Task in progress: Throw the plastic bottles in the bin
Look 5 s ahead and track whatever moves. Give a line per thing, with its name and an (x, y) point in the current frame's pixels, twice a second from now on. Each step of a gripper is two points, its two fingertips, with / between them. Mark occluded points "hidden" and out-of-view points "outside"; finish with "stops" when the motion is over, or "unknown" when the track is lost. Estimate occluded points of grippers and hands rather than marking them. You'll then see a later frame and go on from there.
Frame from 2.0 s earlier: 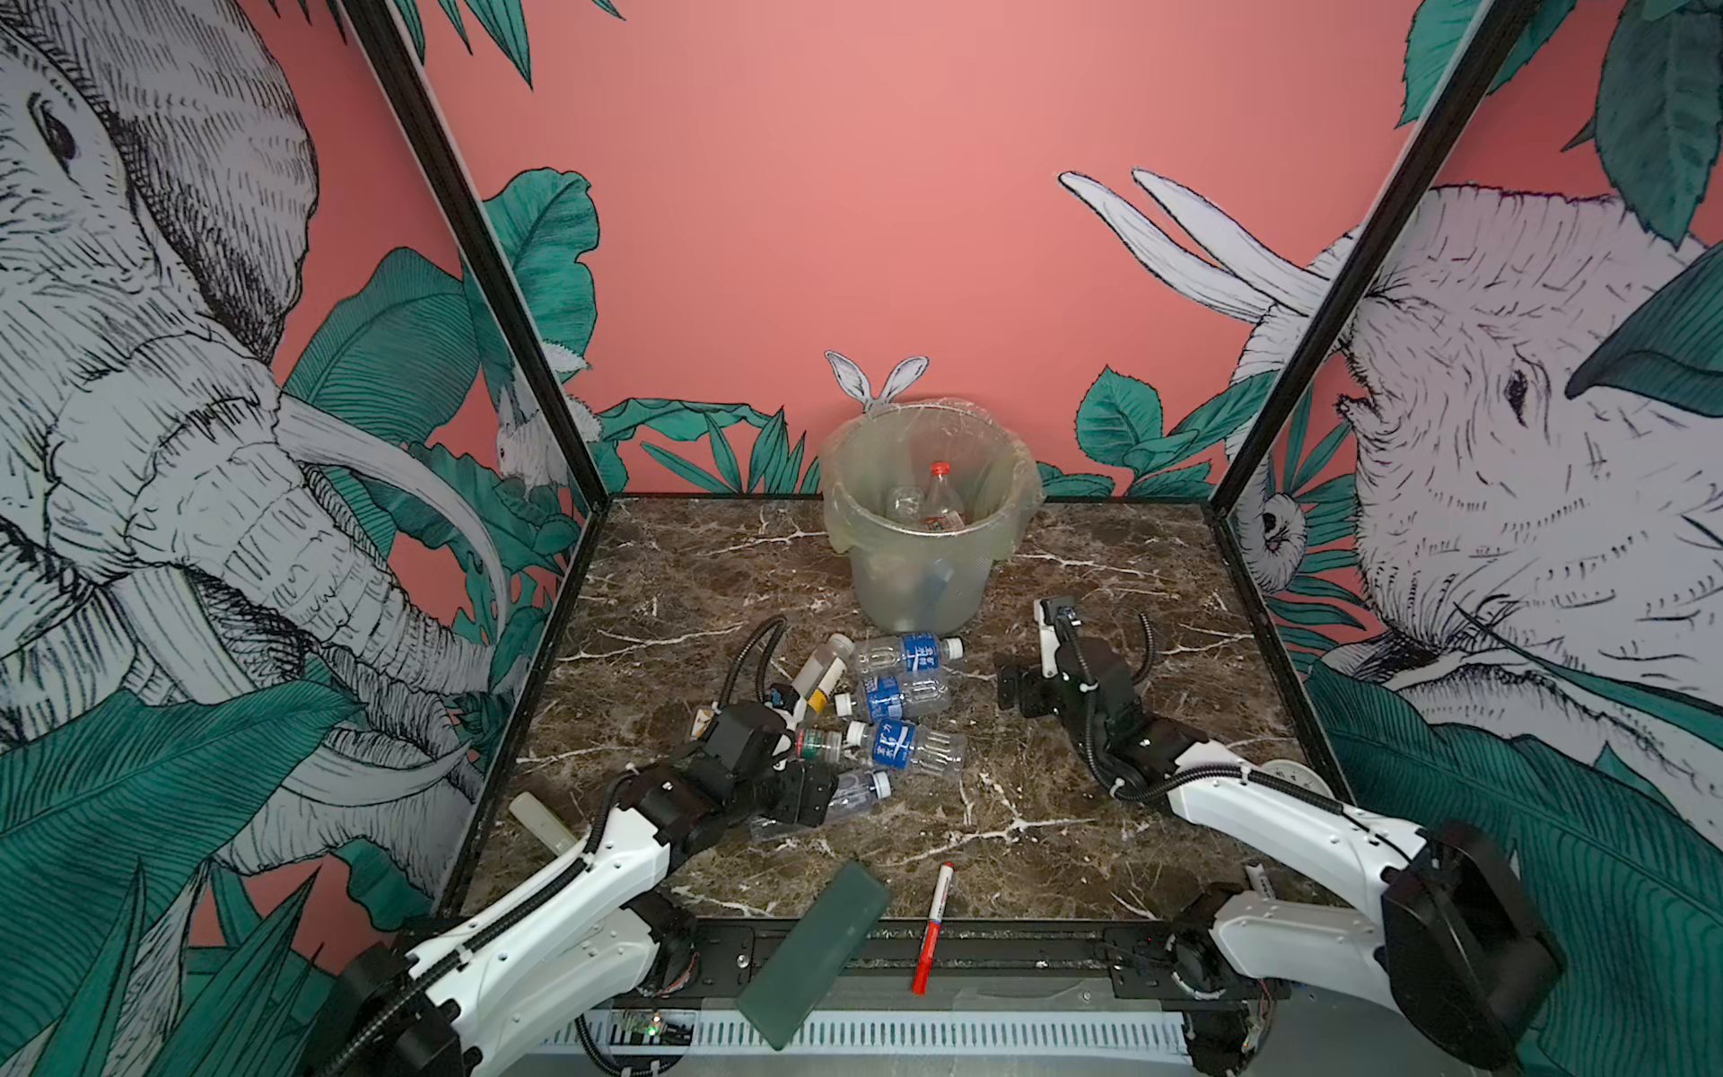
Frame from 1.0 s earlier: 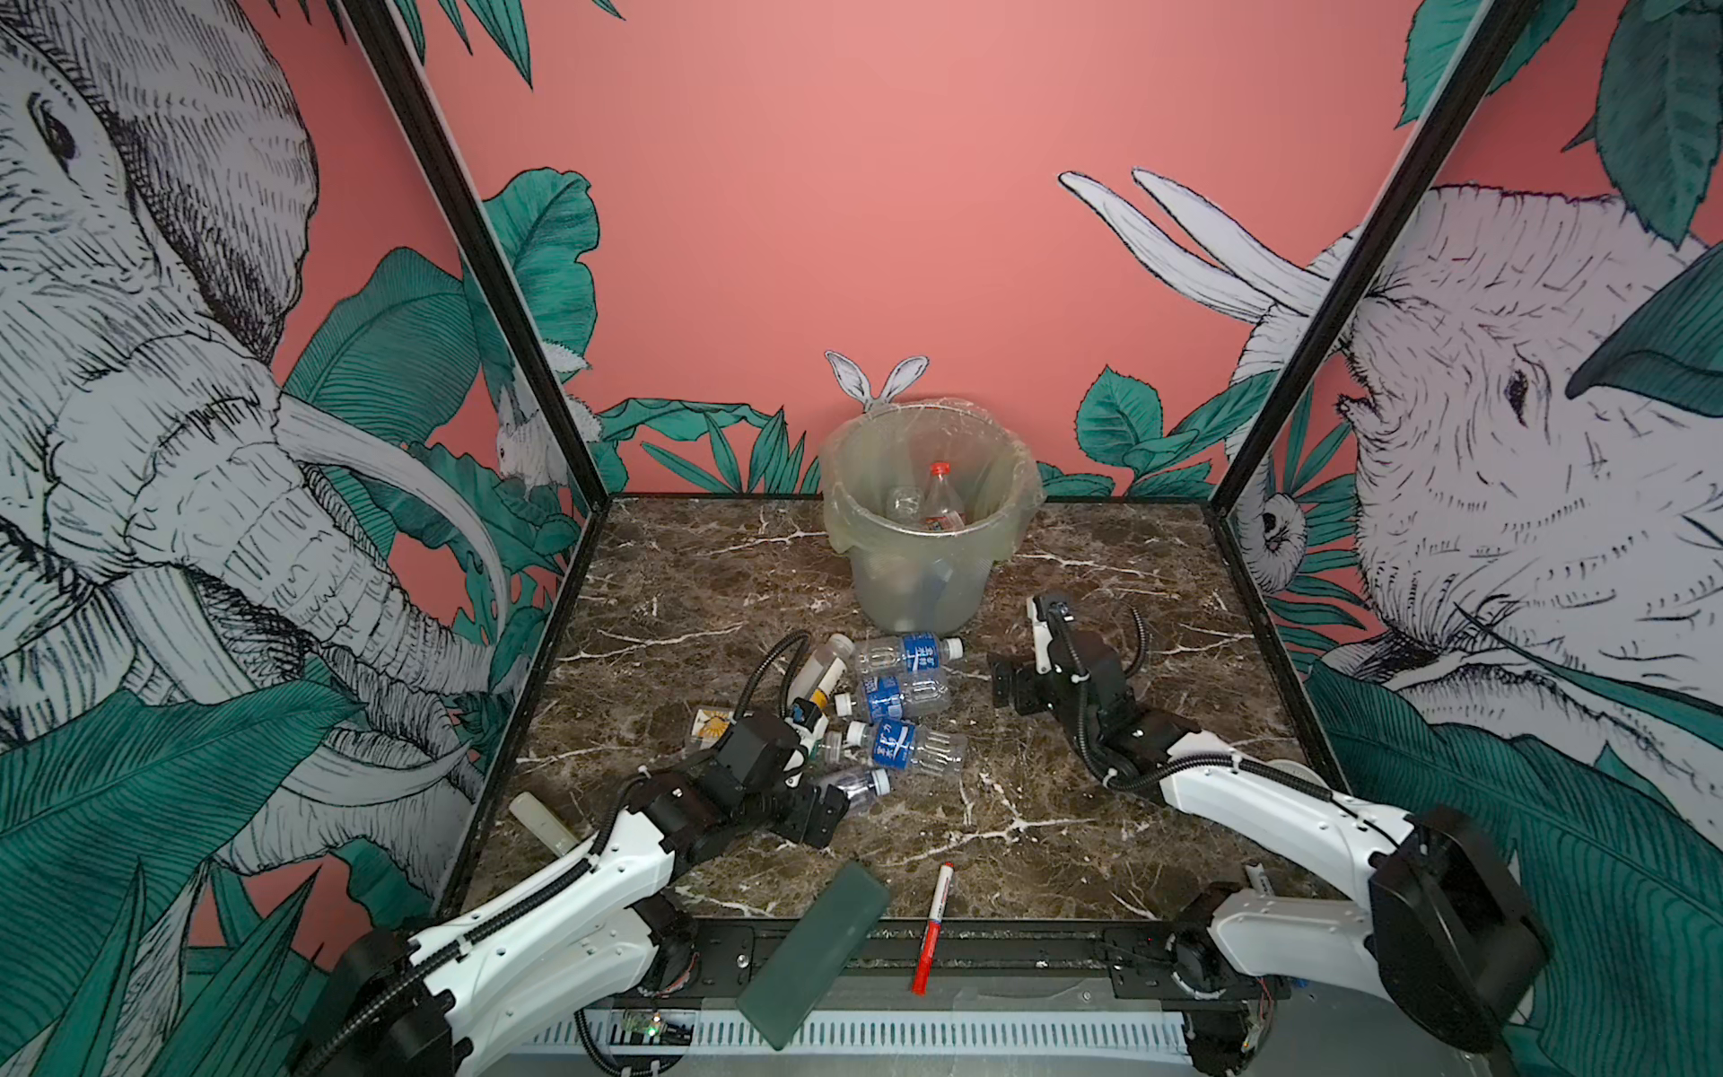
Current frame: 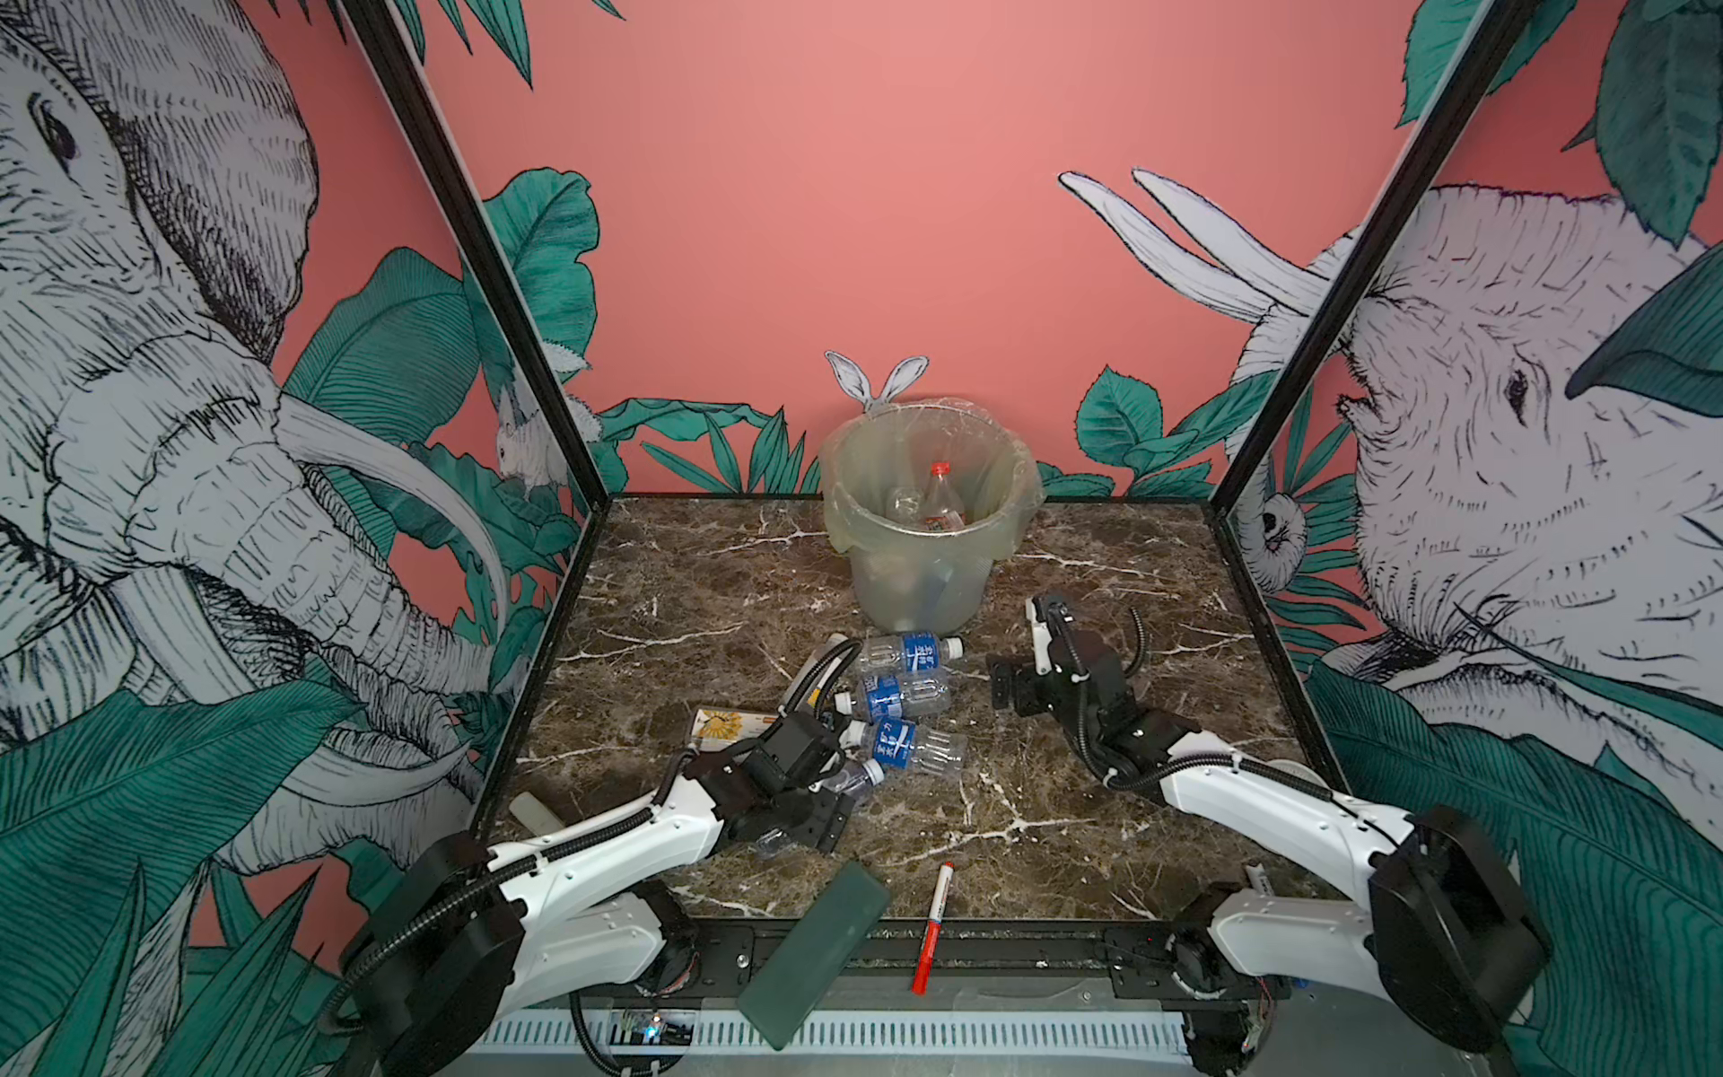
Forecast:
clear bottle with white cap: (818, 810) (821, 813) (822, 813) (823, 813) (821, 802) (813, 775) (837, 627) (915, 479) (902, 541) stops
robot's left gripper: (797, 792)/(845, 819) (807, 794)/(850, 820) (814, 799)/(849, 822) (819, 802)/(845, 819) (820, 782)/(847, 799) (809, 755)/(838, 770) (833, 602)/(867, 617) (871, 365)/(941, 384) (810, 437)/(885, 458) (771, 538)/(842, 553) (759, 577)/(823, 577)
robot's right gripper: (989, 656)/(1051, 645) (989, 656)/(1051, 645) (989, 657)/(1051, 646) (989, 657)/(1051, 646) (989, 657)/(1051, 646) (990, 649)/(1053, 640) (995, 646)/(1057, 639) (1009, 642)/(1071, 638) (1002, 645)/(1062, 641) (941, 681)/(990, 653) (868, 713)/(908, 664)

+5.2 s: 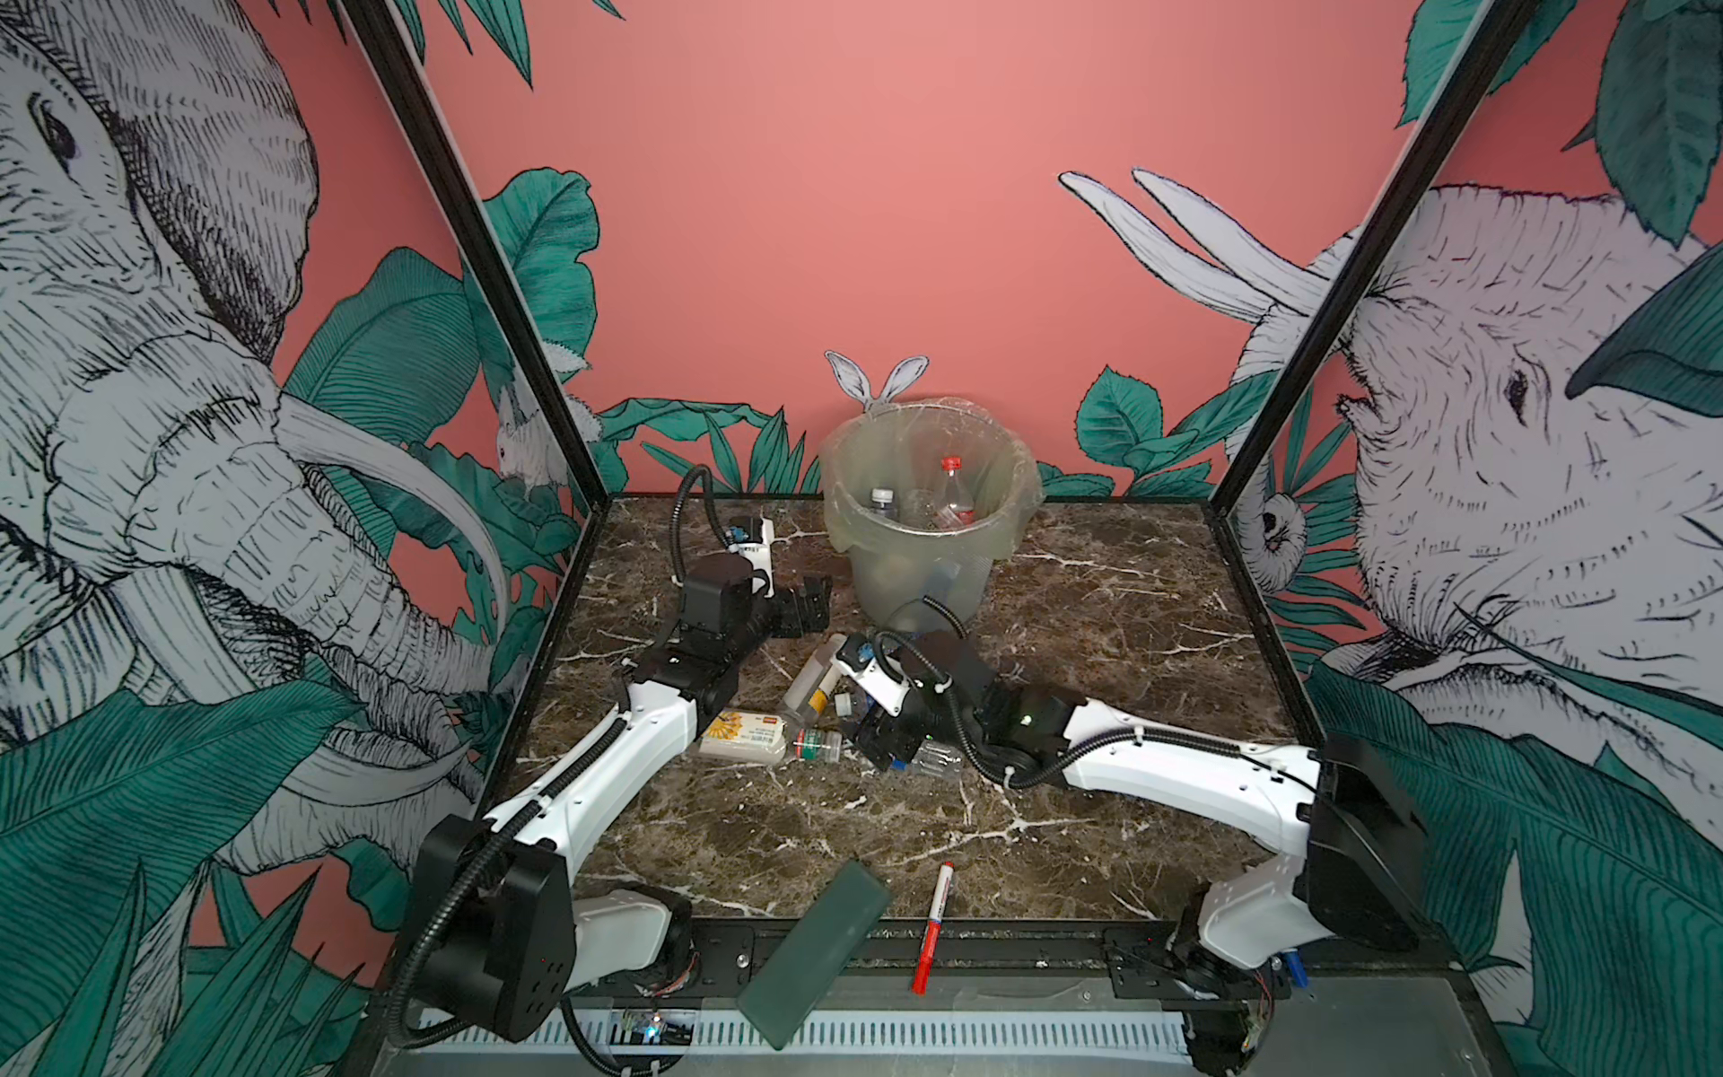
yellow-label bottle with green cap: (762, 738) (762, 738) (762, 738) (762, 738) (762, 741) (763, 744) (766, 751) (768, 756) (775, 761) (824, 763) (882, 757)
robot's left gripper: (765, 581)/(826, 578) (737, 600)/(794, 587) (678, 627)/(733, 598) (660, 648)/(709, 611) (653, 652)/(697, 611) (655, 653)/(697, 612) (656, 652)/(699, 612) (660, 654)/(703, 614) (669, 653)/(710, 615) (698, 629)/(742, 606) (755, 608)/(802, 599)
robot's right gripper: (837, 728)/(874, 673) (785, 752)/(815, 691) (746, 756)/(774, 696) (726, 760)/(750, 704) (724, 763)/(745, 714) (729, 766)/(749, 723) (734, 778)/(756, 731) (738, 781)/(758, 736) (755, 782)/(771, 748) (785, 782)/(805, 745) (864, 776)/(890, 744)

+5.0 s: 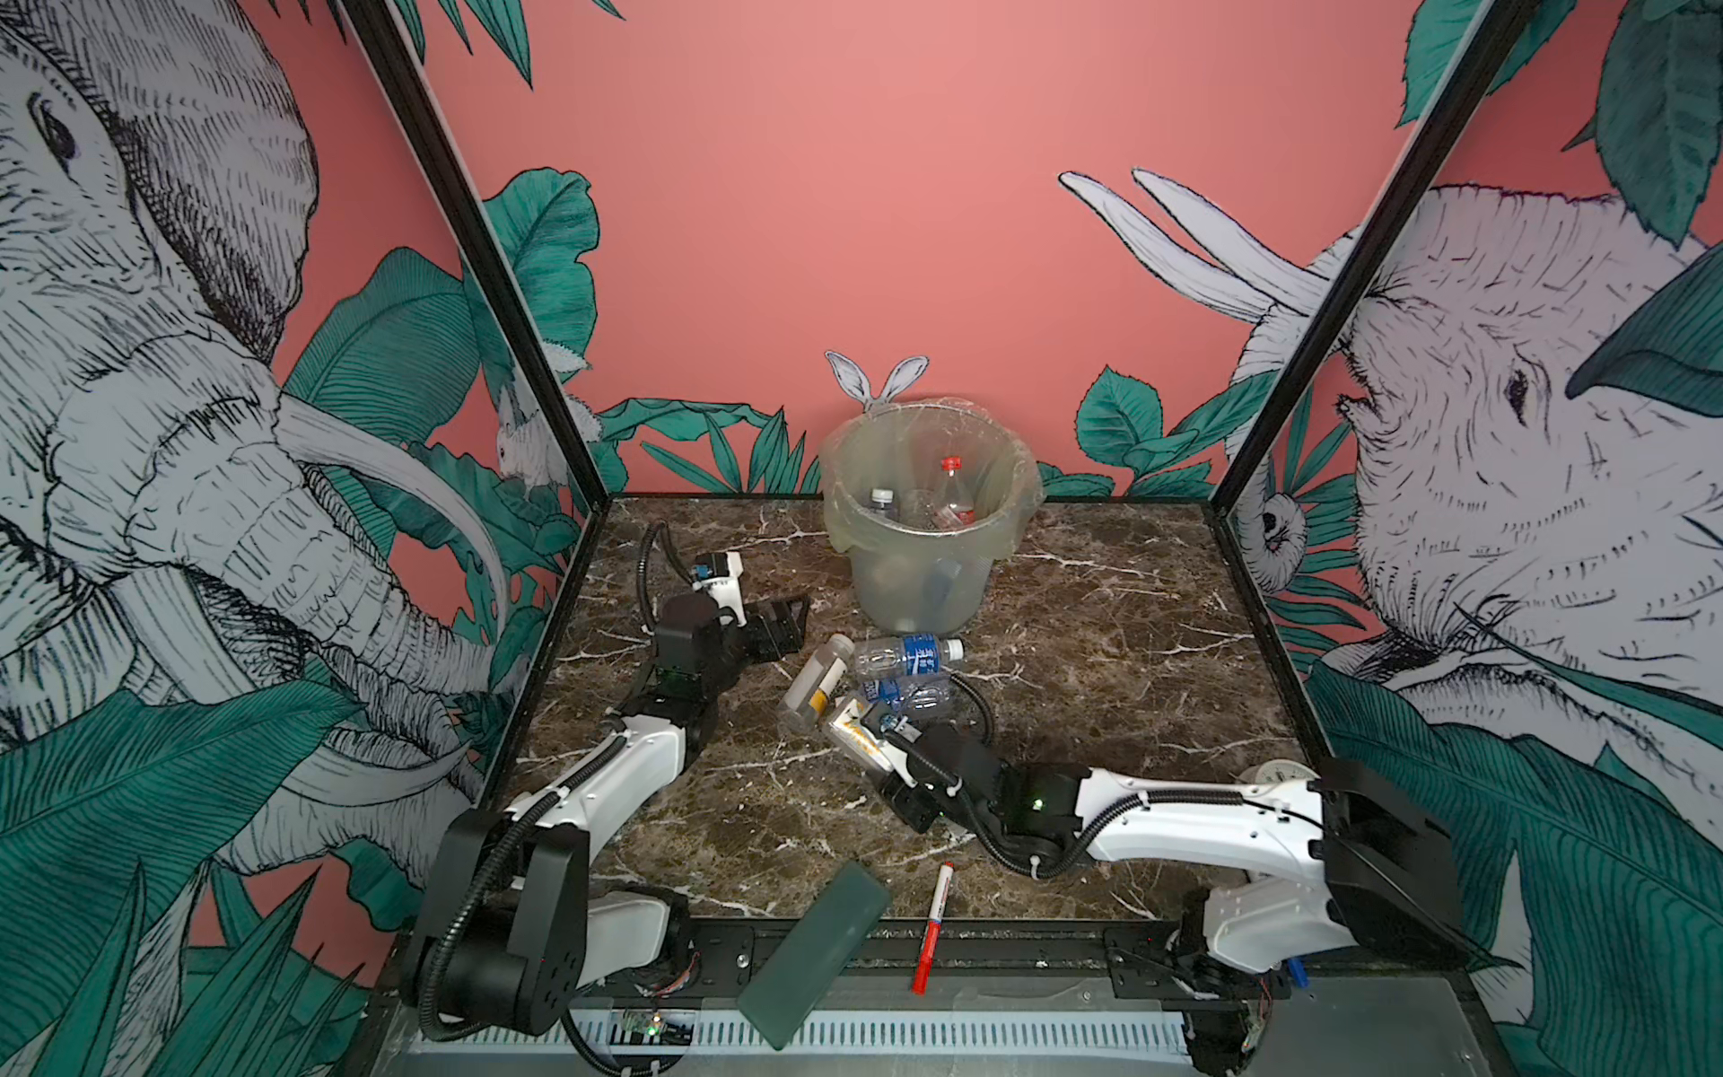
yellow-label bottle with green cap: (886, 757) (978, 730) (987, 601) (936, 448) (928, 518) stops
robot's left gripper: (760, 608)/(806, 600) (795, 595)/(844, 599) (800, 597)/(849, 602) (798, 596)/(847, 601) (793, 598)/(843, 602) (778, 607)/(832, 611) (770, 638)/(827, 644) (780, 658)/(835, 665) (786, 665)/(840, 672) stops
robot's right gripper: (870, 774)/(896, 742) (972, 744)/(1007, 725) (986, 616)/(1028, 604) (907, 399)/(984, 387) (982, 449)/(1065, 437) (1029, 577)/(1104, 569) (1032, 609)/(1102, 604) (1028, 611)/(1097, 609) stops

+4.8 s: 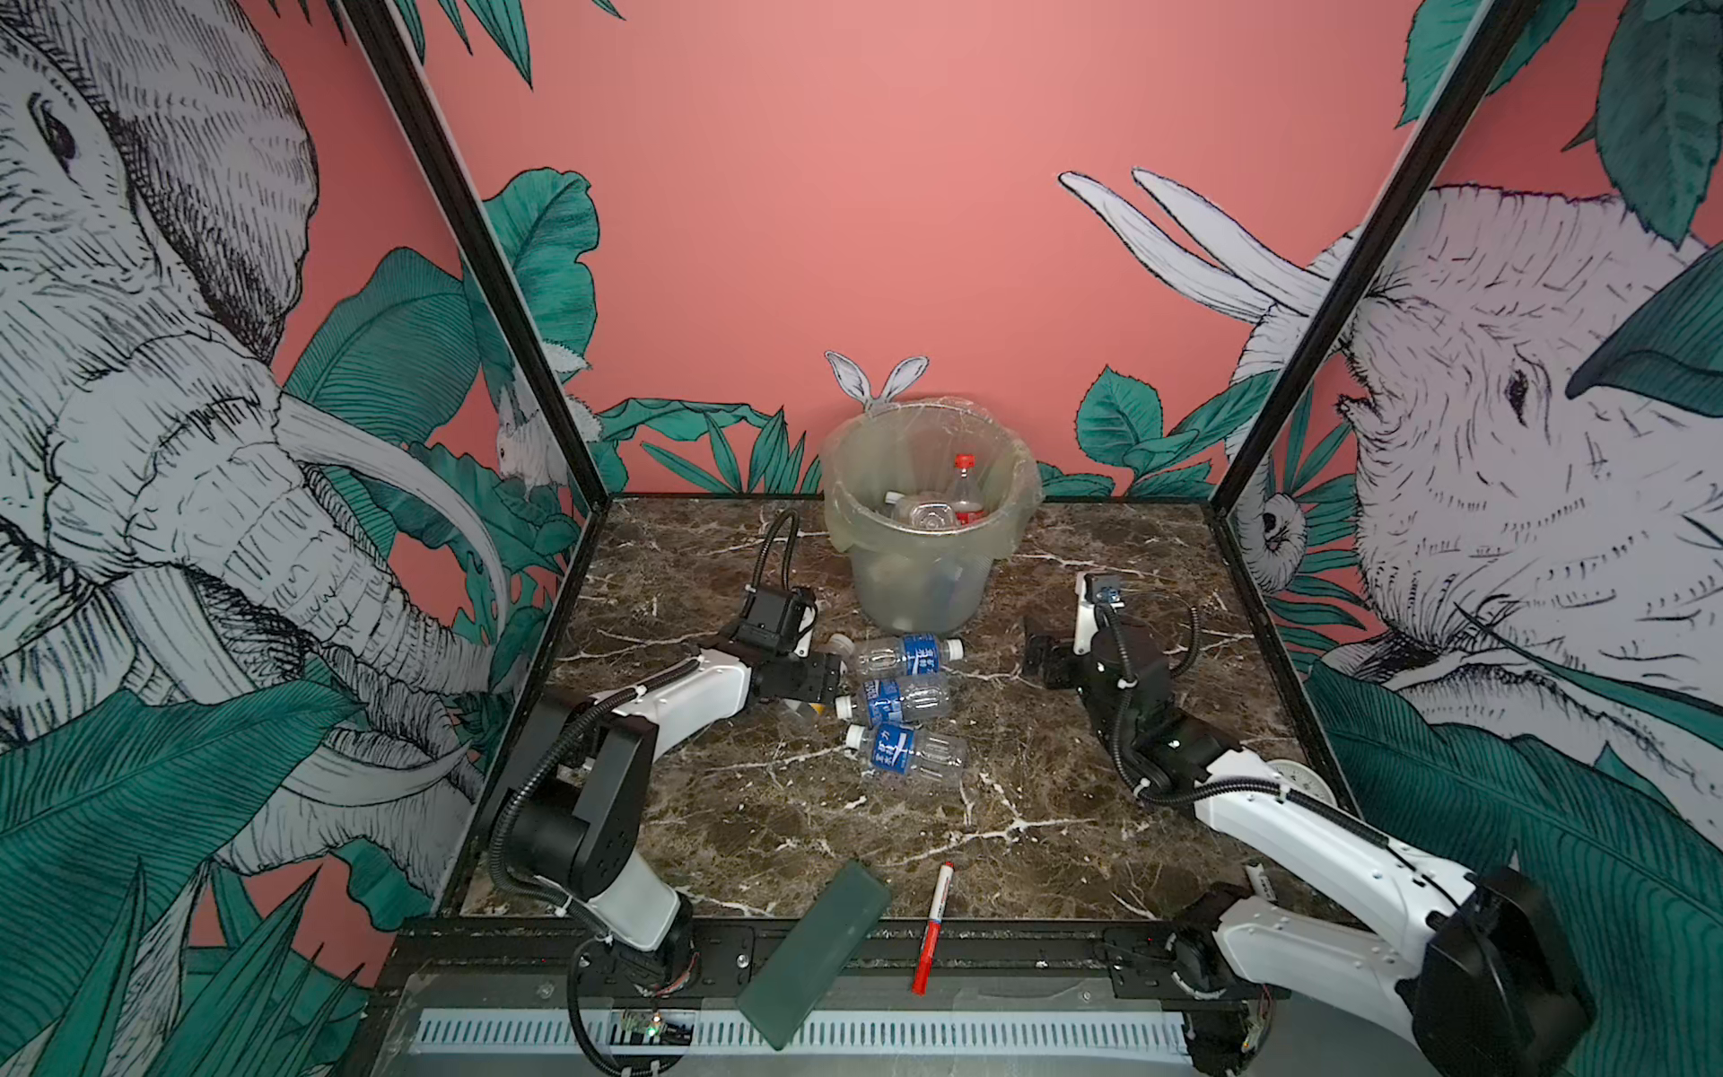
clear bottle with orange stripe: (813, 681) (808, 678) (803, 676) (800, 676) (800, 669) (800, 657) (854, 490) (909, 475) (897, 495) stops
robot's left gripper: (789, 673)/(838, 680) (784, 675)/(830, 682) (780, 676)/(825, 683) (783, 681)/(820, 687) (781, 678)/(815, 685) (780, 688)/(815, 698) (816, 526)/(857, 539) (826, 422)/(894, 436) (792, 478)/(864, 491) (789, 561)/(855, 572) (786, 611)/(848, 618)
robot's right gripper: (1027, 616)/(1095, 614) (1025, 618)/(1092, 616) (1023, 621)/(1090, 618) (1022, 622)/(1089, 619) (1021, 623)/(1087, 621) (1018, 624)/(1083, 621) (1015, 623)/(1081, 620) (1017, 623)/(1083, 620) (1007, 624)/(1070, 619) (987, 631)/(1046, 620) (946, 674)/(1002, 645)

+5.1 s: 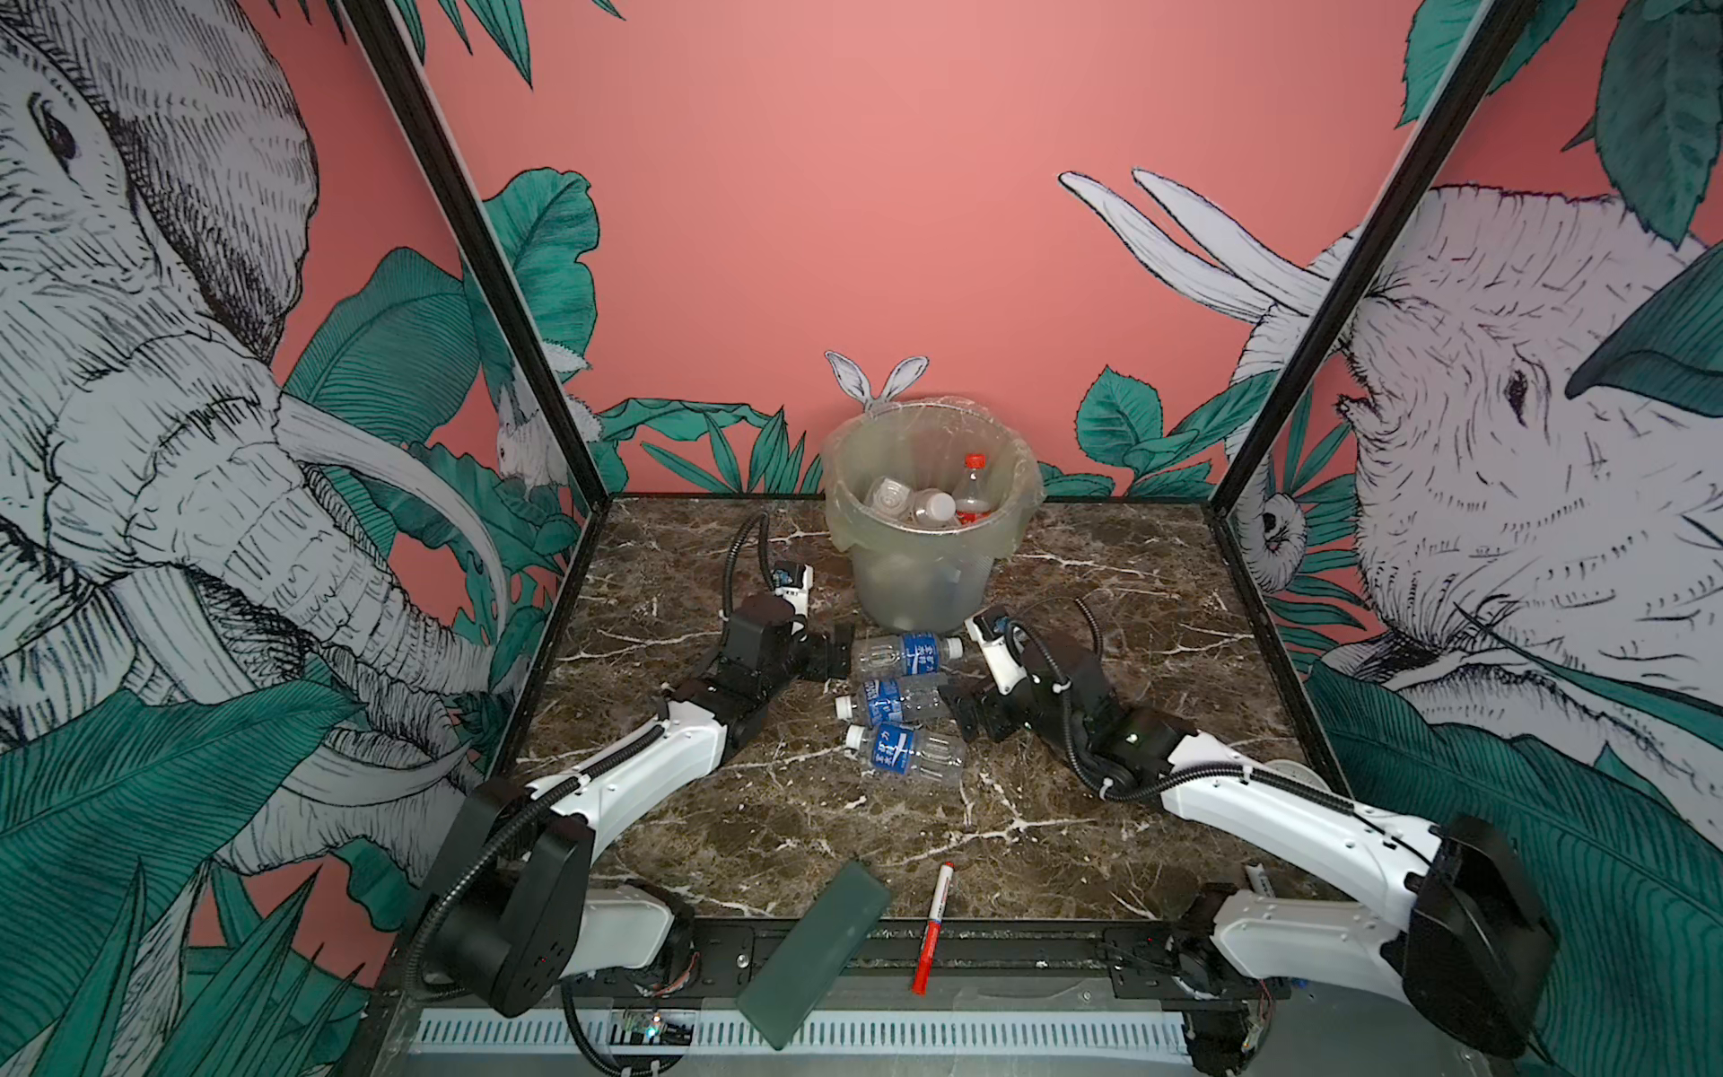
blue-label water bottle: (907, 749) (907, 749) (907, 749) (905, 751) (903, 757) (900, 761) (898, 765) (903, 767) (925, 750) (965, 720) (984, 639)
robot's right gripper: (941, 688)/(995, 654) (919, 744)/(960, 700) (906, 764)/(939, 717) (892, 768)/(923, 722) (892, 784)/(920, 739) (893, 794)/(918, 751) (894, 791)/(913, 759) (899, 794)/(916, 762) (920, 776)/(941, 747) (955, 745)/(983, 723) (970, 661)/(1004, 644)

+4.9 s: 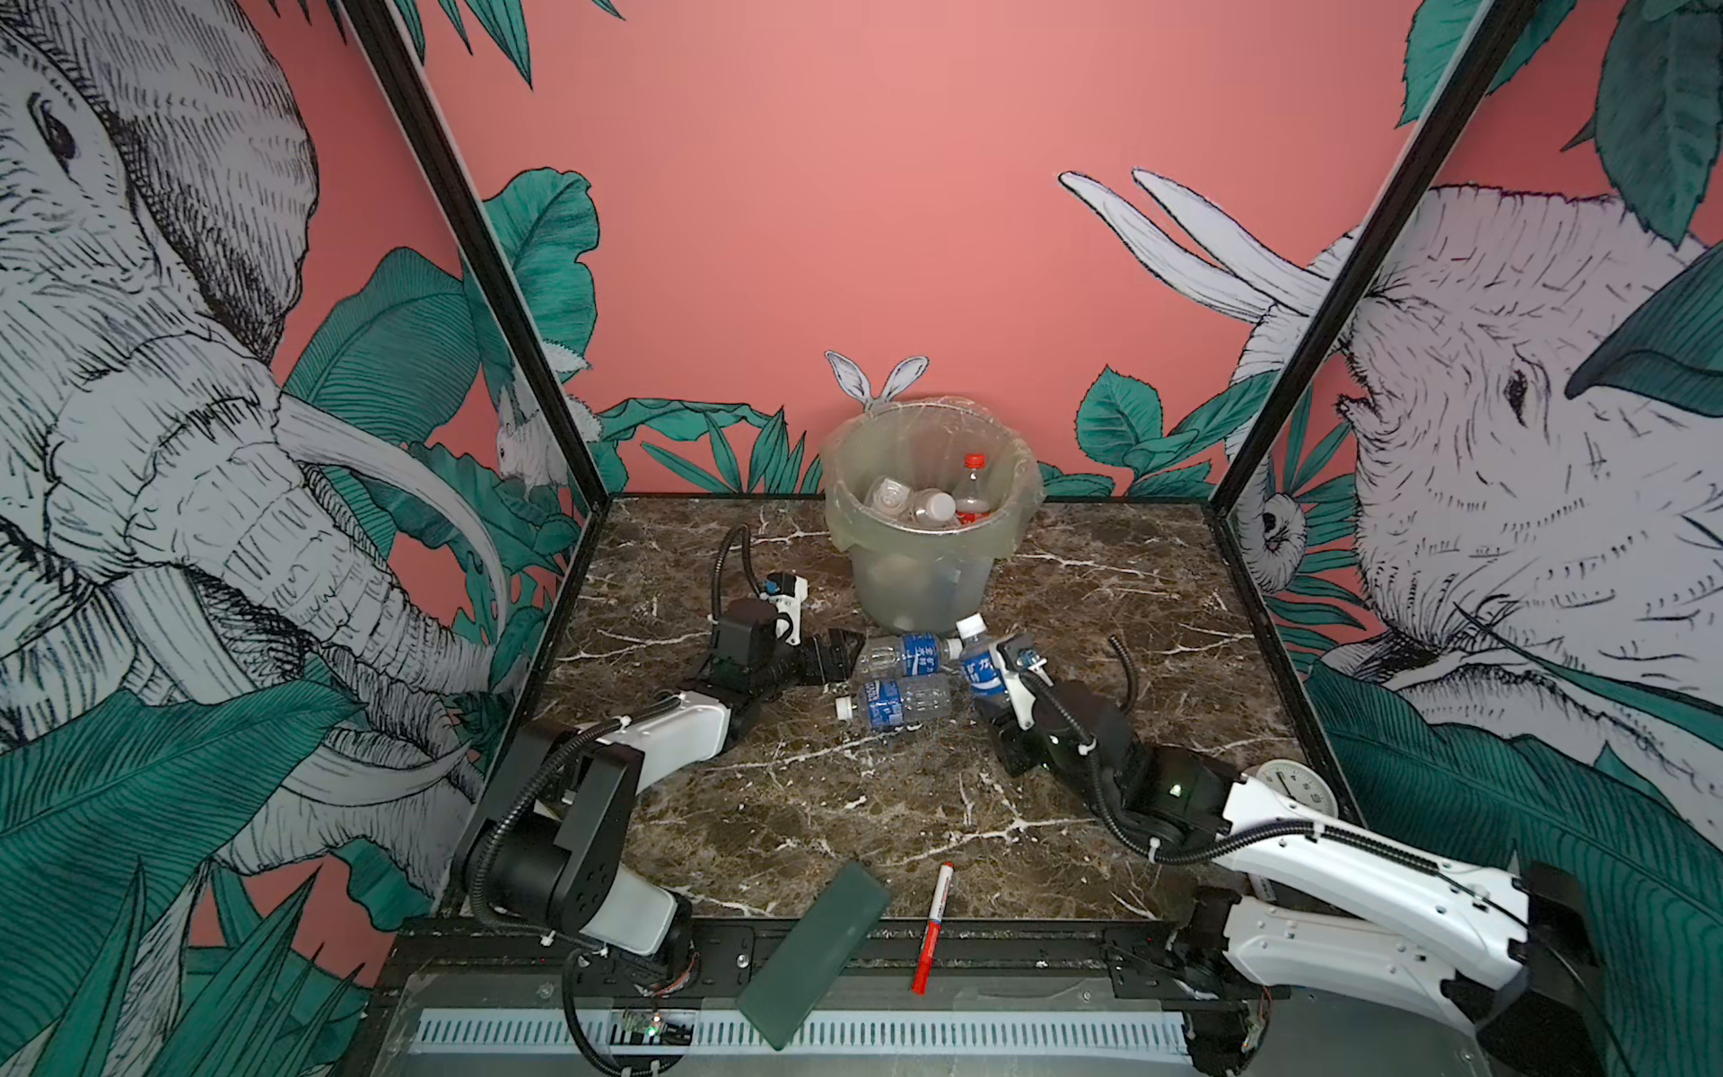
blue-label water bottle: (991, 681) (956, 468) (956, 490) stops
robot's left gripper: (812, 643)/(861, 639) (815, 644)/(863, 640) (813, 637)/(862, 635) (822, 631)/(875, 638) (838, 652)/(892, 671) (856, 667)/(909, 701) (873, 675)/(922, 716) (874, 674)/(919, 715) (881, 692)/(920, 733) (884, 695)/(921, 735) (887, 708)/(919, 743)
robot's right gripper: (975, 700)/(1008, 683) (931, 391)/(1008, 377) (968, 453)/(1044, 435) (1014, 568)/(1085, 553) (1024, 626)/(1091, 617) stops

